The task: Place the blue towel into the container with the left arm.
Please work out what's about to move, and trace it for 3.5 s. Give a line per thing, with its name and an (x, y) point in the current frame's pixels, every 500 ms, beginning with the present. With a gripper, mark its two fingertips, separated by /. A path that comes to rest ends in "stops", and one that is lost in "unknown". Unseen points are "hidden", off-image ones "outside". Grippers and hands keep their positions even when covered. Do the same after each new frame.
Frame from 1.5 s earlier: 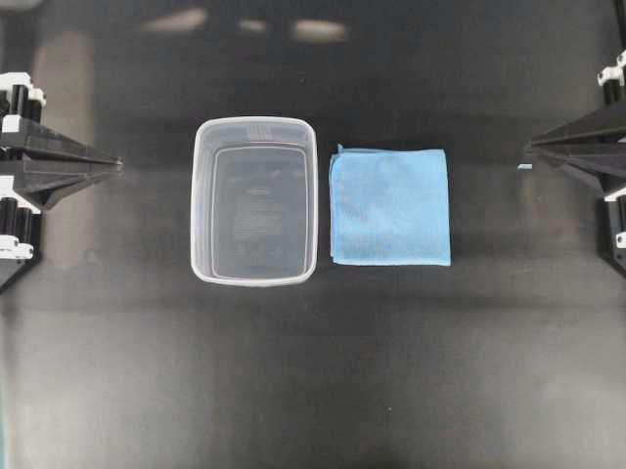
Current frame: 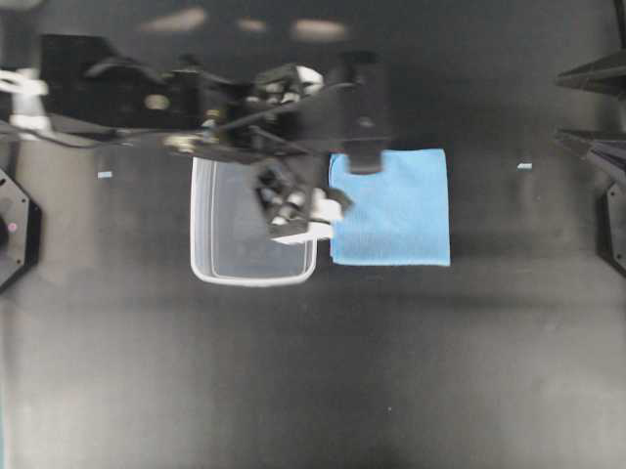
blue towel: (390, 207) (390, 207) (390, 207) (399, 204) (370, 186) (278, 178) (257, 190) (253, 199)
robot's left gripper: (345, 144)/(350, 205) (402, 168)/(402, 233) (393, 183)/(393, 239) (400, 217)/(400, 225) (393, 153)/(393, 164) (273, 160)/(273, 171) (256, 170)/(256, 181) (250, 145)/(255, 216)
robot's right gripper: (561, 143)/(560, 74) (577, 151)/(570, 78) (593, 161)/(581, 85) (594, 161)/(582, 85) (605, 159)/(592, 81) (610, 157)/(597, 78) stops

